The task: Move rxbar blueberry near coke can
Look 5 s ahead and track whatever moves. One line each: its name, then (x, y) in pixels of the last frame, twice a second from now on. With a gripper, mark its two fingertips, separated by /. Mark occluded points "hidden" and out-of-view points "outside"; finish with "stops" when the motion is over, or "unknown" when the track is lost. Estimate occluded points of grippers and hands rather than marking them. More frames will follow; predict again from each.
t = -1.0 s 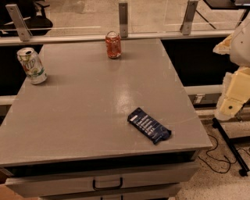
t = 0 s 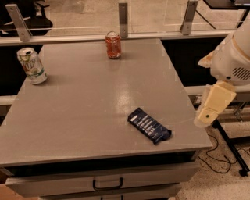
dark blue RXBAR snack bar: (149, 126) (149, 126) (149, 126) (149, 124) (148, 122) (148, 121) (148, 122) (149, 115) (150, 91) (144, 79) (137, 66)
robot gripper with yellow fingers: (199, 125)/(199, 63) (178, 134)/(185, 77) (156, 143)/(171, 91) (152, 138)/(165, 100) (148, 133)/(158, 110) (146, 130)/(153, 116) (147, 131)/(154, 117) (147, 124)/(154, 109) (149, 100)/(155, 86) (142, 87)/(148, 74) (135, 74)/(142, 62)

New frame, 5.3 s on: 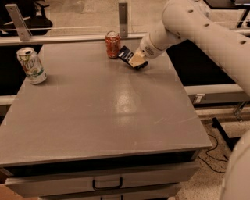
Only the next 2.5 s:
dark blue RXBAR snack bar: (133, 58) (130, 58) (129, 60) stops
robot gripper with yellow fingers: (131, 65)/(137, 54) (128, 65)/(136, 51) (123, 68)/(137, 46) (120, 69)/(139, 40) (130, 66)/(149, 32) (166, 66)/(175, 26)

